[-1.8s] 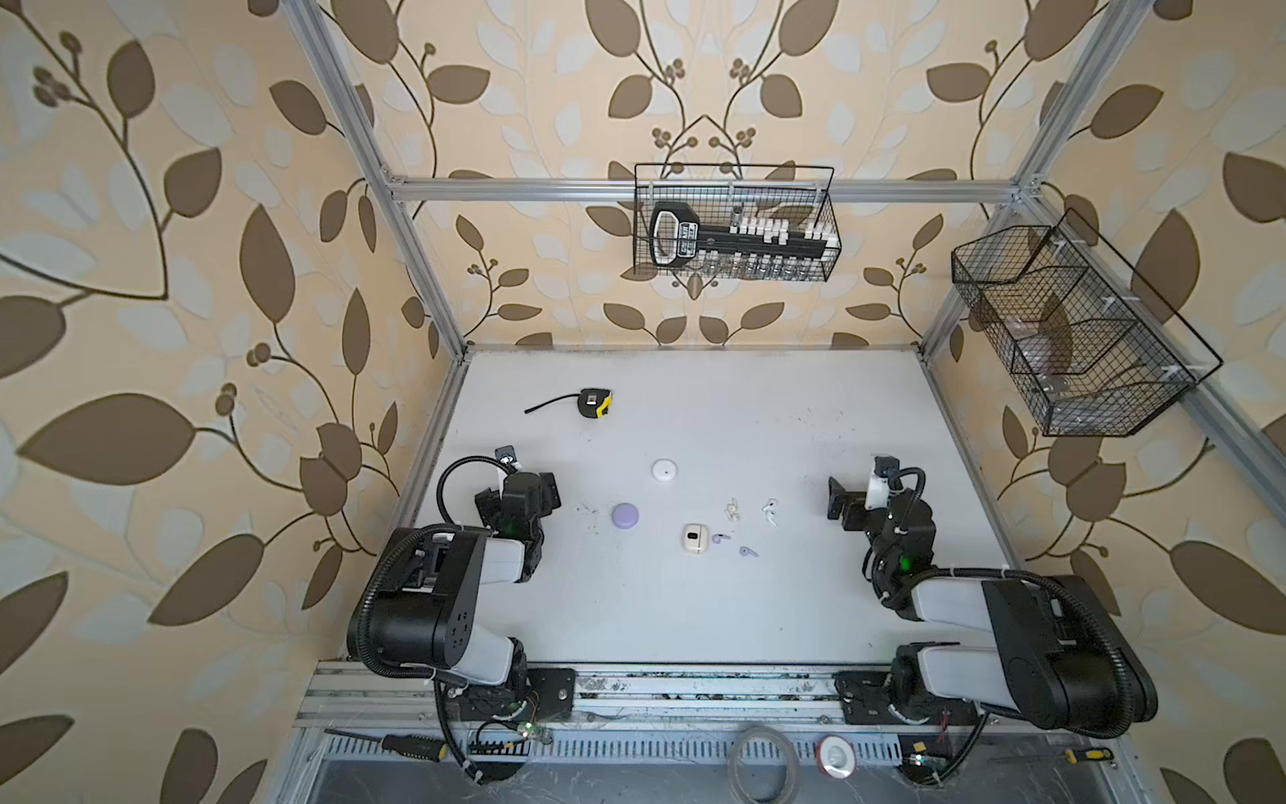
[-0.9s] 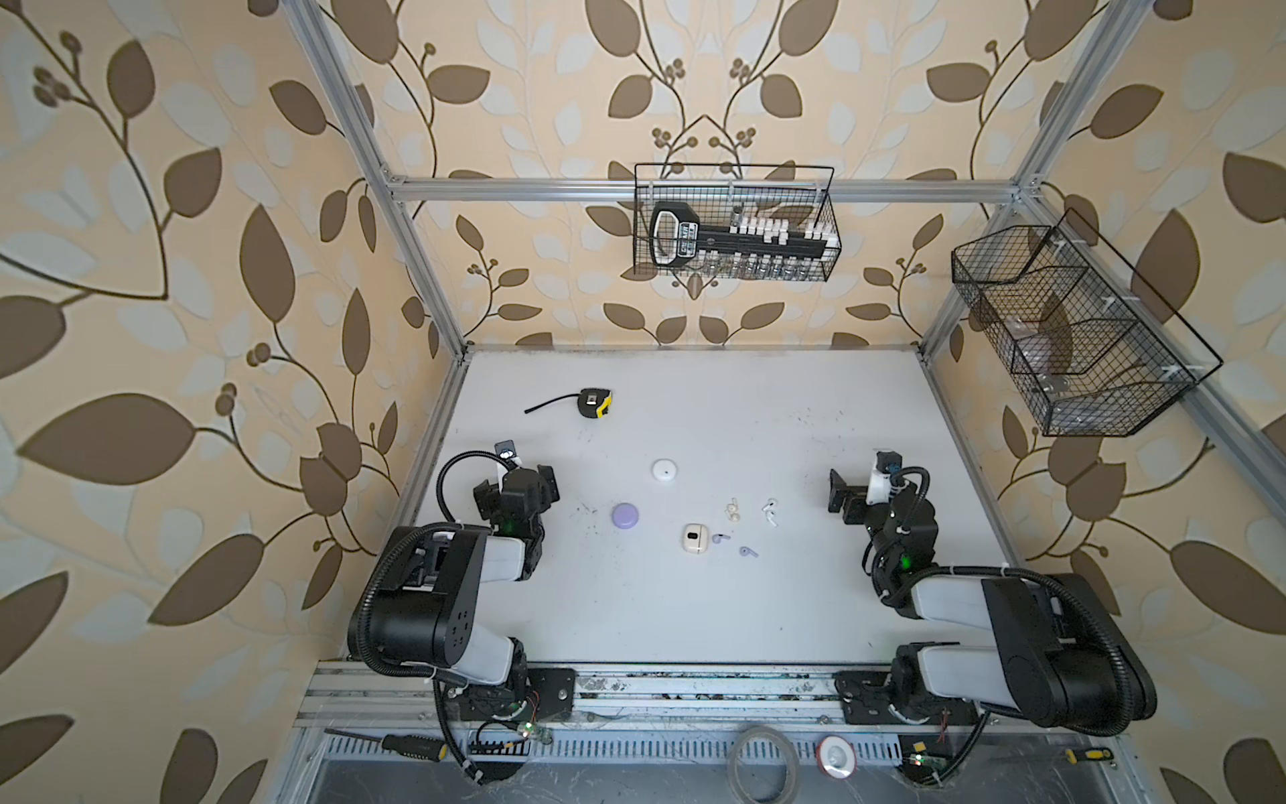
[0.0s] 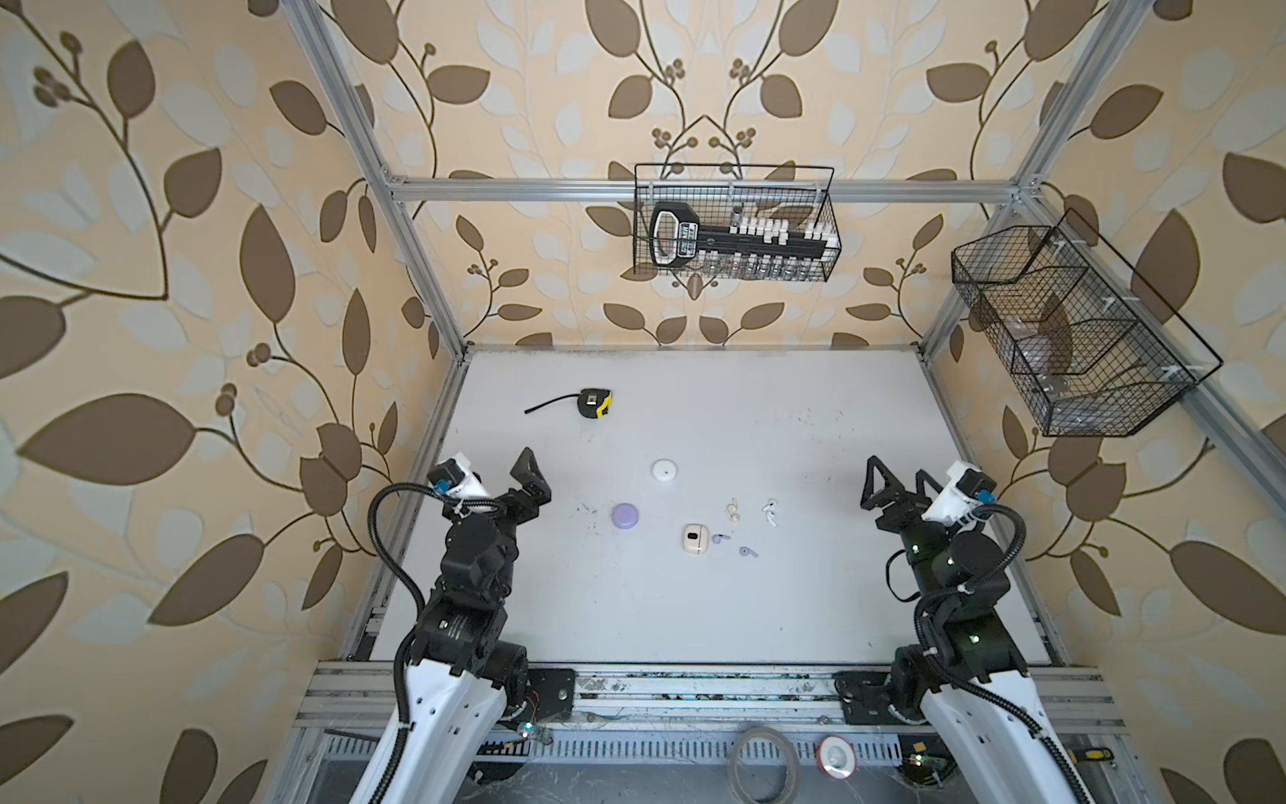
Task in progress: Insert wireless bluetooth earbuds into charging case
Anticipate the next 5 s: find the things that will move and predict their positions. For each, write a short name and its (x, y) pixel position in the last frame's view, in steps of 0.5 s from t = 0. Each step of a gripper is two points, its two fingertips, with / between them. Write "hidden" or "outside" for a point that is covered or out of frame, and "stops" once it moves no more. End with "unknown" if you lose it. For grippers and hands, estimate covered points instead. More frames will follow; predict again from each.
peach earbud charging case: (695, 537) (695, 537) (695, 537) hidden hidden hidden hidden (681, 515) (686, 499) (702, 488) (687, 492)
robot's left gripper: (478, 472)/(530, 450) (505, 536)/(550, 508) (511, 534)/(555, 508) (512, 537)/(556, 510) (513, 537)/(556, 510) (513, 537)/(557, 510) (513, 537)/(556, 510) (520, 511)/(558, 483) (549, 460)/(593, 453) (630, 468)/(653, 481) (650, 475)/(667, 490)
robot's right gripper: (872, 459)/(916, 472) (788, 497)/(828, 501) (695, 534)/(737, 520) (677, 541)/(714, 528) (676, 550)/(705, 539) (669, 550)/(693, 540) (669, 551)/(689, 542) (663, 524)/(681, 506) (679, 506)/(692, 483) (694, 503)/(708, 479) (680, 505)/(692, 480)

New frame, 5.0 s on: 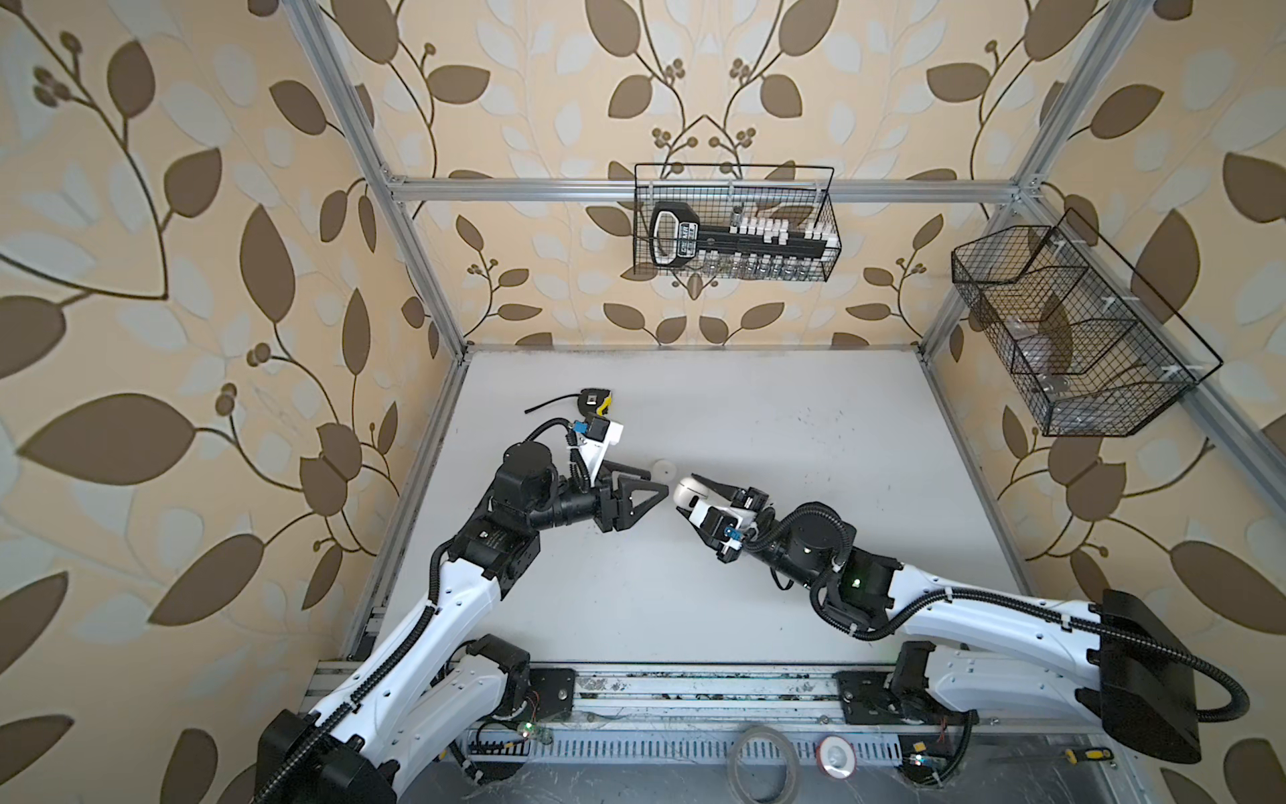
peach earbud charging case: (687, 492) (679, 482) (675, 482) (675, 482) (675, 482) (671, 494) (665, 522) (662, 543) (668, 553) stops
robot's left gripper: (650, 475)/(667, 490) (663, 486)/(676, 503) (669, 487)/(679, 500) (673, 486)/(680, 496) (674, 488)/(680, 495) (671, 487)/(676, 498) (661, 529)/(664, 544) (660, 539)/(662, 554) (667, 548)/(669, 565) stops
robot's right gripper: (680, 505)/(692, 480) (672, 497)/(685, 472) (664, 499)/(676, 474) (663, 500)/(675, 475) (663, 500)/(675, 475) (662, 521)/(685, 472) (733, 587)/(753, 529) (701, 588)/(713, 545) (683, 567)/(696, 529) (671, 561)/(685, 524) (666, 561)/(681, 524)

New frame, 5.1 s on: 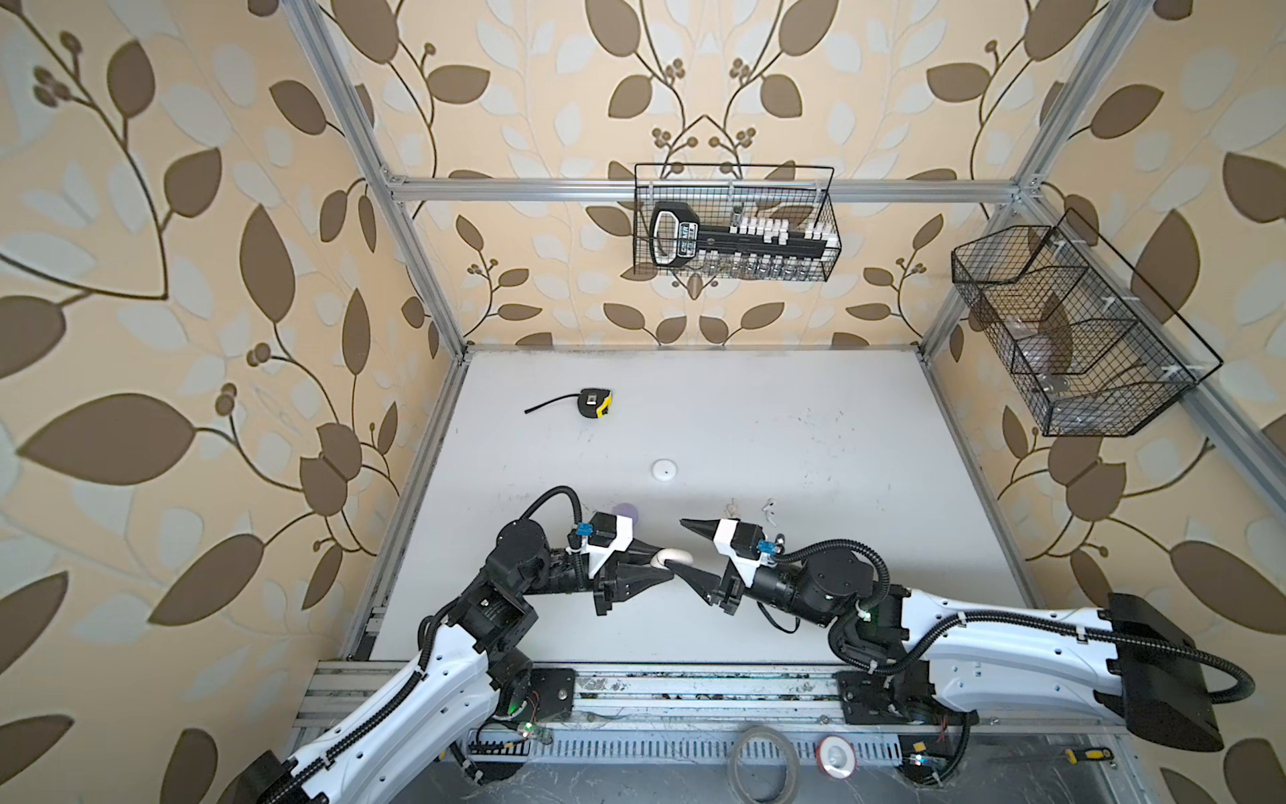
peach earbud charging case: (671, 559) (671, 559) (671, 557) (663, 513) (637, 464) (659, 498) (656, 496) (652, 486) stops
robot's left gripper: (671, 557)/(673, 574) (672, 560)/(673, 577) (671, 559)/(673, 576) (662, 517)/(667, 530) (639, 471)/(647, 480) (657, 503)/(665, 515) (652, 497)/(660, 508) stops
robot's right gripper: (666, 561)/(681, 524) (670, 544)/(687, 512) (672, 539)/(689, 508) (706, 516)/(729, 486) (758, 524)/(780, 506) (788, 468)/(816, 465) (758, 493)/(784, 491) (725, 497)/(748, 492) (721, 508)/(741, 502) (734, 505)/(750, 501) (743, 501)/(755, 498)

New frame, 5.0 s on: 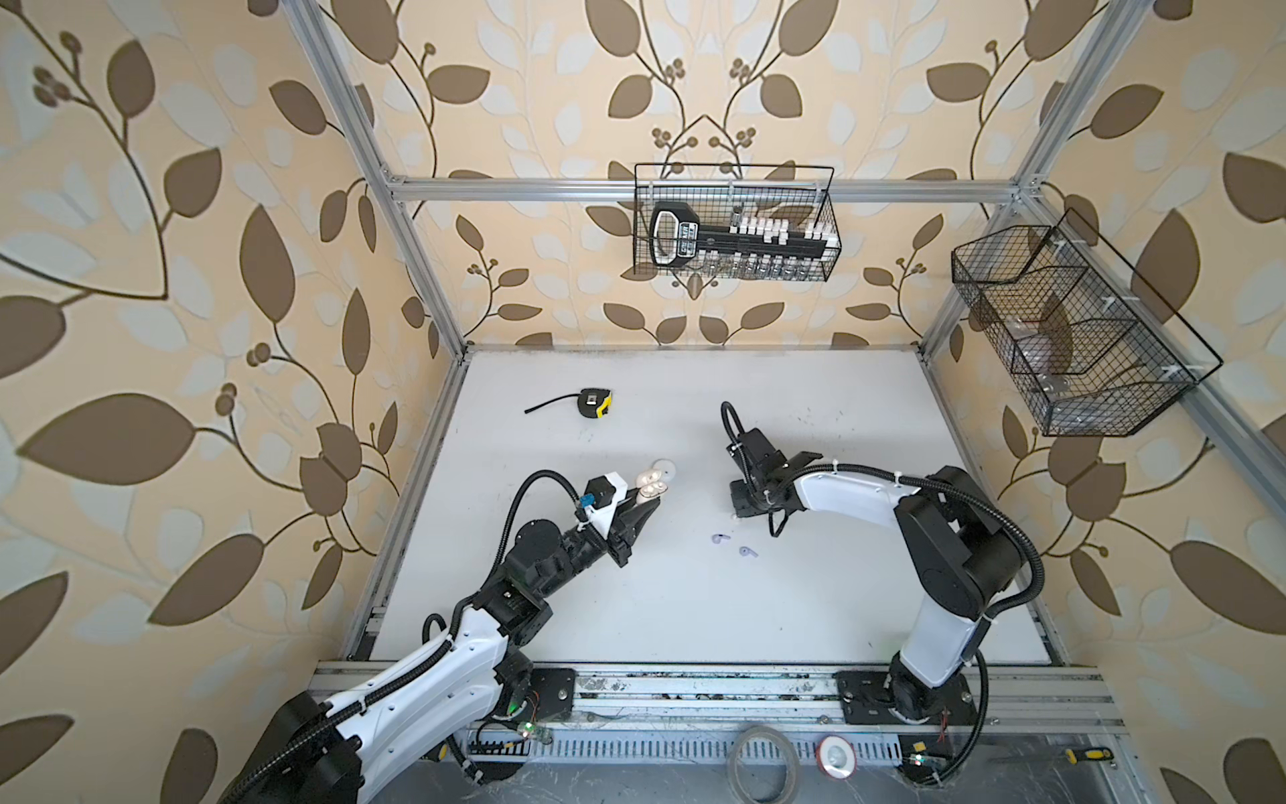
robot's right gripper: (743, 501)/(755, 498) (760, 497)/(771, 496) (757, 500)/(771, 499) (768, 499)/(780, 498) (764, 494)/(776, 492) (761, 475)/(771, 474) (765, 455)/(781, 455) (747, 461)/(772, 459) (741, 472)/(763, 469) stops

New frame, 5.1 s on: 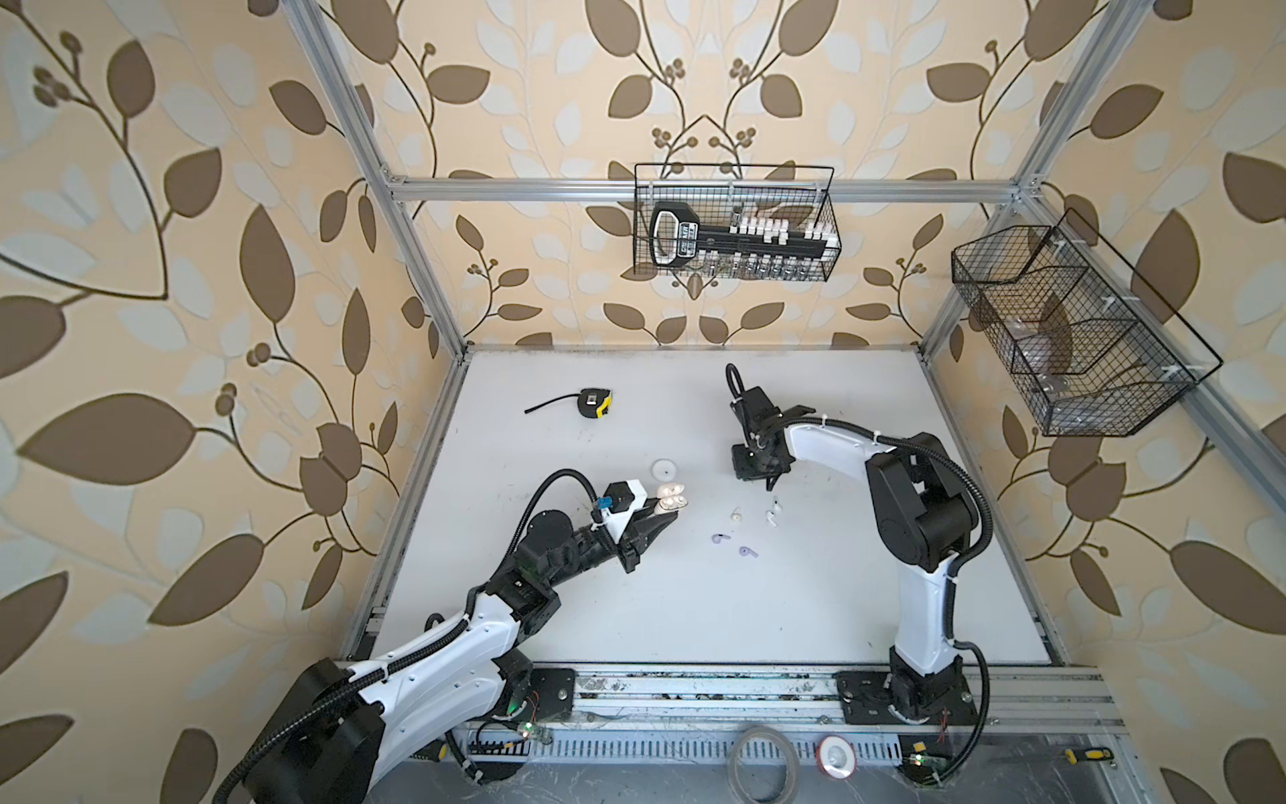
peach wireless earbud: hidden hidden hidden hidden (737, 468) (691, 492) (671, 497) stops
robot's right gripper: (746, 473)/(756, 471) (747, 472)/(755, 471) (761, 465)/(767, 465) (780, 451)/(786, 451) (726, 489)/(732, 488) (693, 494)/(699, 493) (668, 497)/(675, 495) (665, 491)/(672, 490) (661, 487)/(667, 486) (660, 489)/(666, 488) (664, 500)/(669, 500)

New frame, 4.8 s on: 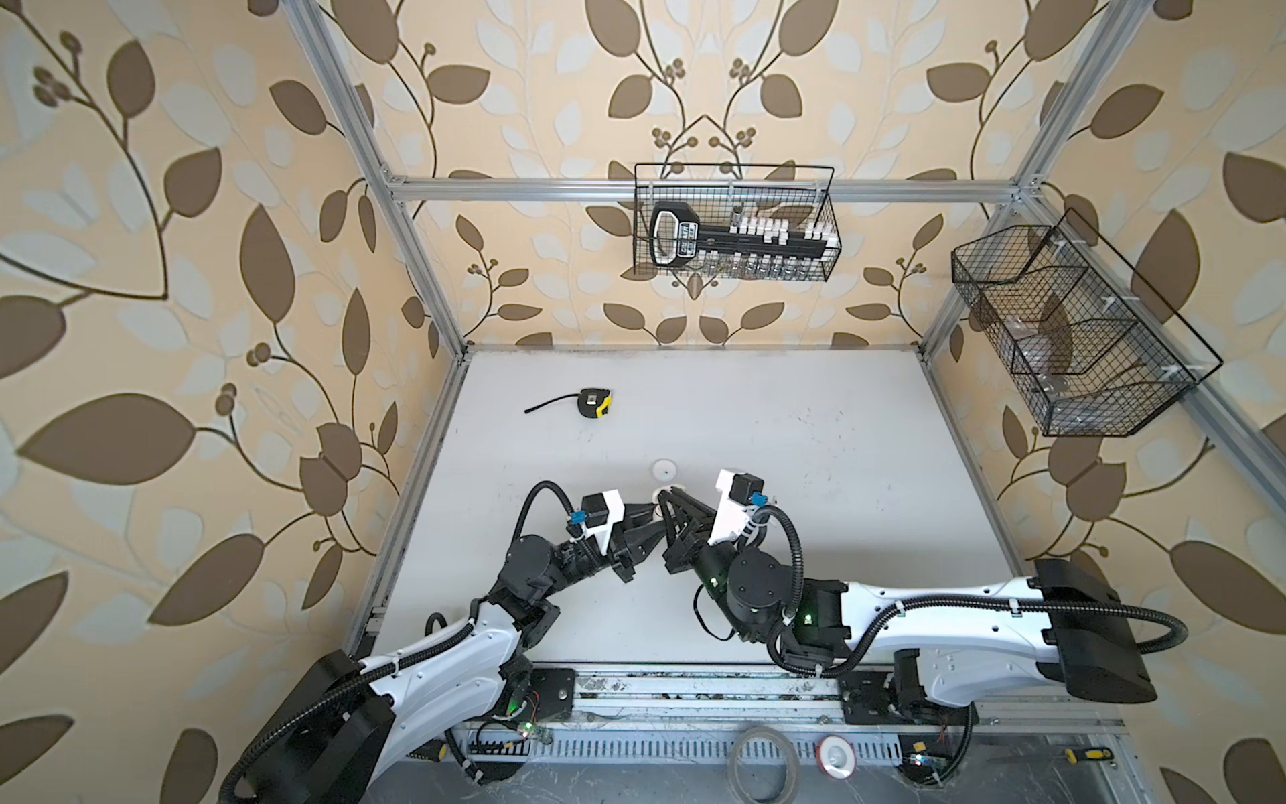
robot's left gripper: (668, 504)/(675, 518) (669, 510)/(675, 524) (668, 508)/(674, 521) (668, 508)/(675, 521) (667, 507)/(674, 521) (668, 507)/(674, 521) (668, 508)/(675, 522) (669, 510)/(675, 524) (672, 514)/(677, 528) (677, 525)/(681, 540) (679, 529)/(683, 545)
robot's right gripper: (662, 495)/(668, 494) (666, 504)/(672, 504) (658, 513)/(670, 512) (656, 514)/(677, 510) (662, 507)/(675, 503) (660, 500)/(666, 498) (660, 500)/(665, 499) (662, 508)/(674, 503) (662, 508)/(668, 506) (668, 515)/(682, 507) (663, 528)/(680, 516)

